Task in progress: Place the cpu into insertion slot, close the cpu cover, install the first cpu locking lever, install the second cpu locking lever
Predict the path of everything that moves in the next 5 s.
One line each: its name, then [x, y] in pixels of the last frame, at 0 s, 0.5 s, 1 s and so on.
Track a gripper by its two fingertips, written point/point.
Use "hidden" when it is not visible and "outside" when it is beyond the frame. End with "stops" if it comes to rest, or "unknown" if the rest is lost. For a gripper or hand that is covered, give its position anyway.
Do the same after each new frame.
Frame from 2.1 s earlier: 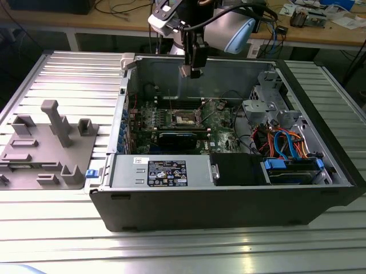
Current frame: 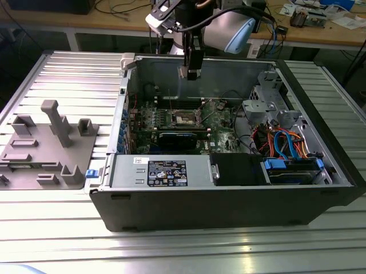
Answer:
black robot gripper: [190, 66]/[192, 80] [190, 67]/[192, 80] [190, 67]/[192, 80] [190, 67]/[191, 80] [190, 68]/[191, 81] [190, 69]/[191, 82] [190, 72]/[191, 84] stops

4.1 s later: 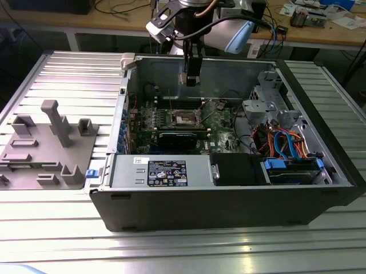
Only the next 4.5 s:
silver cpu chip: [189, 78] [189, 78] [189, 80] [189, 85] [188, 90] [188, 94] [187, 97] [187, 98] stops
black robot gripper: [190, 73]/[191, 86] [190, 73]/[191, 86] [190, 75]/[191, 88] [190, 80]/[190, 92] [189, 84]/[190, 97] [189, 89]/[189, 101] [188, 92]/[189, 104] [188, 93]/[189, 105] stops

